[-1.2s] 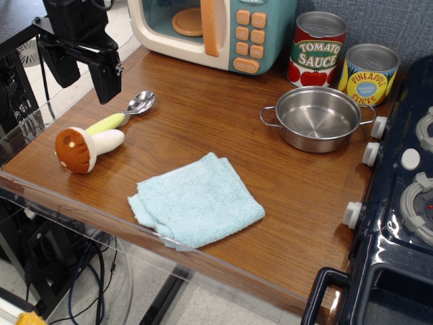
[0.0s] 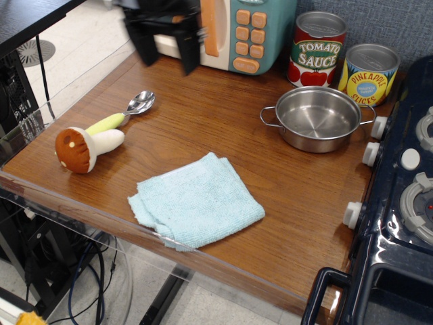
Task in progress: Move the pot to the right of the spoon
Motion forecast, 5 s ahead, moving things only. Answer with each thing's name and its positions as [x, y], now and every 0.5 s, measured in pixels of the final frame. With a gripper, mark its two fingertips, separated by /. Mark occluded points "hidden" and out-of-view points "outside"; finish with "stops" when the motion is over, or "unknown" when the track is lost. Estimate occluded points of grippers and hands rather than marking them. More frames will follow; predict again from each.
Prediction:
steel pot: [318, 119] [318, 119] [318, 119] [318, 119] [318, 120] [317, 125] [308, 108] [255, 74] [201, 73] [188, 100] [187, 106]
black robot gripper: [150, 64]/[190, 72] [208, 81]/[248, 90] [248, 95]/[286, 103] [263, 101]/[294, 110] [273, 110]/[288, 116] [275, 116]/[283, 121] [266, 100]/[273, 104] [214, 70]/[221, 74] [163, 67]/[169, 71] [153, 91]/[159, 95] [148, 90]/[162, 95]

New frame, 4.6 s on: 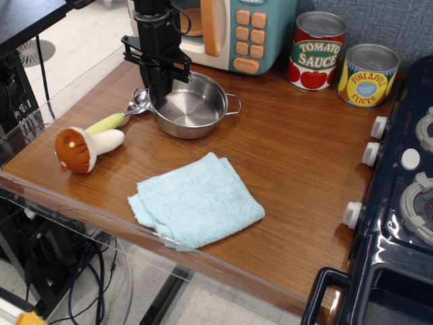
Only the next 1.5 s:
plush mushroom: [86, 148] [91, 149] [95, 150] [100, 151]
black robot gripper: [152, 95]/[159, 100] [147, 88]/[163, 94] [142, 81]/[167, 89] [136, 74]/[171, 84]

